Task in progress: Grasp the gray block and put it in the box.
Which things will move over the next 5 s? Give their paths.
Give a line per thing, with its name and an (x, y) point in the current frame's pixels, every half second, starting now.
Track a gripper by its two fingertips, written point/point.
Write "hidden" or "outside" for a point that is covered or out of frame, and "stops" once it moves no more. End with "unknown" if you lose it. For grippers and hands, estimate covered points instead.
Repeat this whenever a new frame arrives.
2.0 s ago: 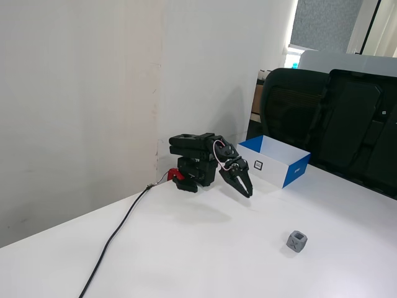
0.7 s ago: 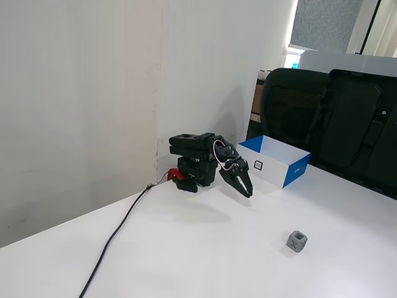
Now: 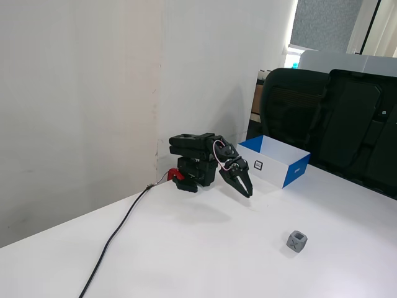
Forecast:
black robot gripper: (249, 197)/(251, 196) (249, 197)/(251, 196) (249, 197)/(252, 195) (246, 198)/(249, 196) (239, 200)/(242, 198) (241, 200)/(251, 199) (244, 199)/(259, 201) (251, 202)/(272, 205) (260, 205)/(283, 209) (267, 210)/(290, 215) (270, 217)/(293, 223)

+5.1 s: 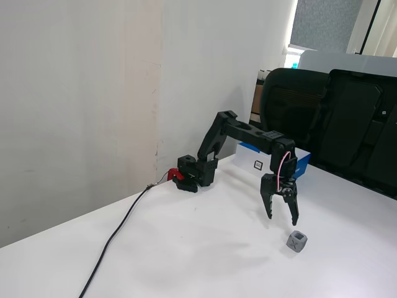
gray block: (297, 241) (297, 241) (297, 241) (296, 241) (288, 237) (279, 229) (275, 208) (273, 181) (273, 157) (269, 146) (263, 144)
black robot gripper: (270, 219)/(294, 225) (272, 224)/(296, 231) (276, 227)/(299, 234) (275, 229)/(297, 237) (276, 230)/(289, 234) (272, 224)/(280, 226) (268, 205)/(276, 205) (267, 179)/(274, 177) (267, 157)/(272, 154) (264, 147)/(269, 143) (260, 143)/(264, 140)

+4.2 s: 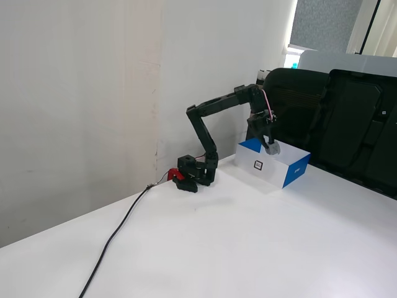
gray block: (272, 147) (267, 145) (261, 144) (257, 142) hidden hidden hidden hidden hidden hidden hidden
black robot gripper: (267, 148)/(272, 144) (262, 145)/(267, 142) (258, 142)/(262, 140) (255, 139)/(260, 137) (259, 138)/(267, 136) (262, 145)/(265, 143) (261, 156)/(264, 155) (254, 170)/(257, 169) (254, 187)/(258, 185) (253, 197)/(256, 194) (249, 199)/(252, 197)

